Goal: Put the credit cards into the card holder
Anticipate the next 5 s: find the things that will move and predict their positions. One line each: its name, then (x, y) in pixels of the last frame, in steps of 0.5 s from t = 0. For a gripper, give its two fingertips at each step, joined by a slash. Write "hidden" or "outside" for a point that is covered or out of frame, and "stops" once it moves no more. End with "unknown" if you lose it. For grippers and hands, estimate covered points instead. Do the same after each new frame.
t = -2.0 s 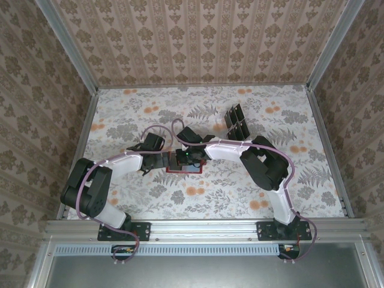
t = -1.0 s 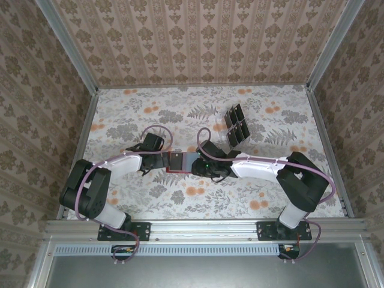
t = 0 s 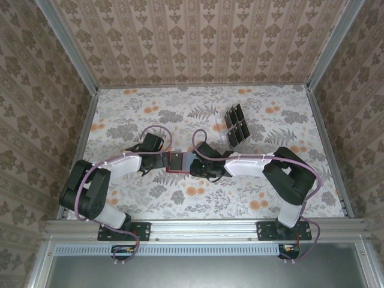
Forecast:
robot's right gripper: (193, 171)/(198, 172) (192, 171)/(198, 172) (193, 170)/(198, 171) (189, 166)/(194, 167) (191, 163)/(196, 164) (193, 167)/(198, 168) (195, 169)/(200, 170) (195, 169)/(200, 170) (195, 169)/(199, 170) (192, 168)/(198, 169) (188, 166)/(193, 167)

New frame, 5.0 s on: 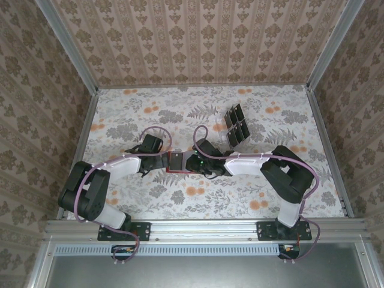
robot's right gripper: (188, 166)/(193, 167) (177, 159)/(184, 161) (167, 158)/(176, 160) (175, 143)/(184, 144) (219, 126)/(228, 126) (226, 130)/(232, 128) (228, 136)/(235, 134) (230, 136)/(237, 134) stops

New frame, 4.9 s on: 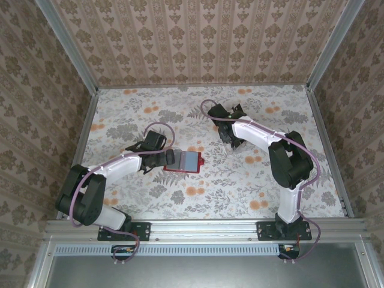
black credit card: (231, 139) (230, 139) (229, 139) (227, 137) (225, 135) (224, 133) (217, 128) (209, 136) (200, 147) (191, 157) (193, 158)
robot's left gripper: (149, 160)/(169, 158) (149, 160)/(169, 158) (149, 160)/(169, 158) (149, 160)/(169, 158) (149, 160)/(169, 157) (149, 160)/(169, 157) (148, 160)/(168, 157) (140, 158)/(160, 153) (140, 158)/(160, 153) (141, 158)/(161, 153) (149, 159)/(169, 156)
robot's right gripper: (232, 136)/(239, 134) (231, 137)/(238, 135) (231, 138)/(236, 136) (231, 138)/(235, 136) (232, 137)/(233, 136) (230, 135)/(230, 135) (221, 127)/(221, 127) (186, 150)/(186, 150) (186, 155)/(186, 155) (192, 157)/(192, 158) (196, 155)/(196, 155)

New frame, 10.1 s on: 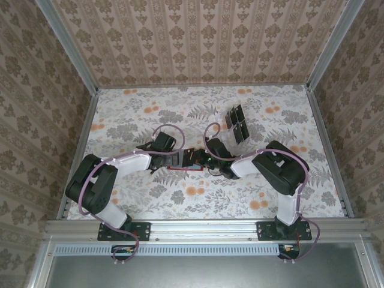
black credit card: (188, 158) (187, 158) (184, 159) (184, 160) (186, 161) (185, 161) (184, 161) (180, 162) (176, 163) stops
robot's left gripper: (152, 159)/(173, 158) (152, 159)/(172, 158) (152, 159)/(172, 158) (148, 160)/(168, 158) (142, 160)/(162, 158) (144, 165)/(164, 163) (145, 165)/(166, 163) (146, 165)/(166, 164) (146, 165)/(166, 164) (146, 165)/(166, 164) (141, 164)/(162, 161)
robot's right gripper: (192, 157)/(192, 157) (191, 157)/(191, 158) (188, 158)/(189, 158) (183, 157)/(187, 159) (184, 158)/(193, 159) (192, 160)/(194, 160) (191, 160)/(193, 160) (186, 163)/(187, 163) (183, 163)/(185, 163) (193, 160)/(194, 160) (186, 159)/(188, 159)

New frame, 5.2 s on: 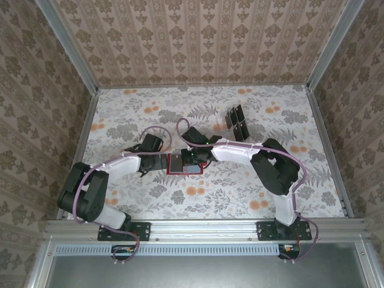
robot's left gripper: (141, 165)/(161, 162) (142, 166)/(162, 163) (141, 166)/(161, 163) (141, 163)/(161, 161) (148, 165)/(169, 164) (161, 164)/(181, 165) (165, 165)/(185, 168) stops
robot's right gripper: (185, 160)/(186, 160) (182, 163)/(182, 163) (180, 161)/(186, 160) (187, 156)/(195, 154) (184, 158)/(192, 158) (181, 157)/(189, 157) (180, 157)/(189, 157) (182, 158)/(192, 158) stops

